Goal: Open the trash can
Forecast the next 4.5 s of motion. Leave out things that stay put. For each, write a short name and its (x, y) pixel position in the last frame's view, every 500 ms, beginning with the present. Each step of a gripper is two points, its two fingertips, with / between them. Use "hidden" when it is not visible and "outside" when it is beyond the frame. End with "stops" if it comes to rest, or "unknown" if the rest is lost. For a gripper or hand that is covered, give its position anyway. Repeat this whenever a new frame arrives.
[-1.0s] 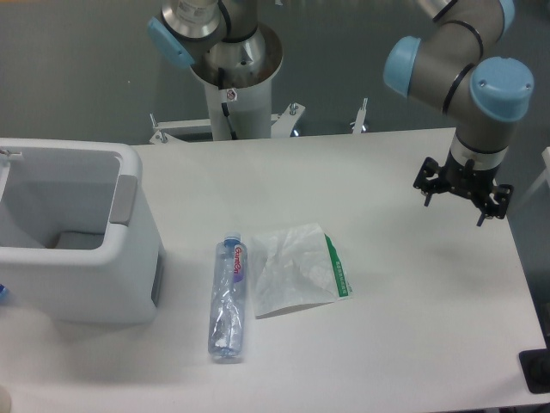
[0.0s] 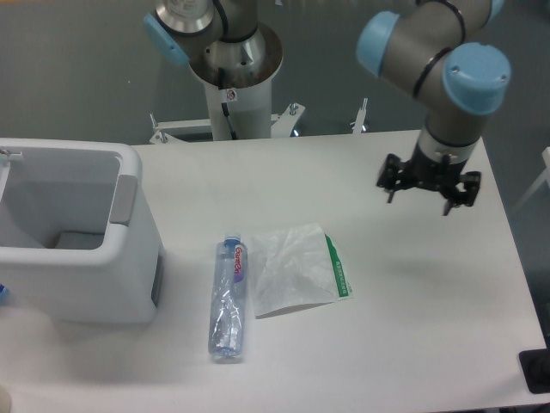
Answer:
gripper: (442, 210)/(391, 199) (377, 210)/(321, 202) (336, 237)/(284, 228) (337, 237)/(285, 228) (302, 237)/(245, 225) (214, 221)/(153, 204) (198, 213)/(138, 195) (190, 217)/(130, 198) (190, 218)/(131, 199) (242, 236)/(179, 223)

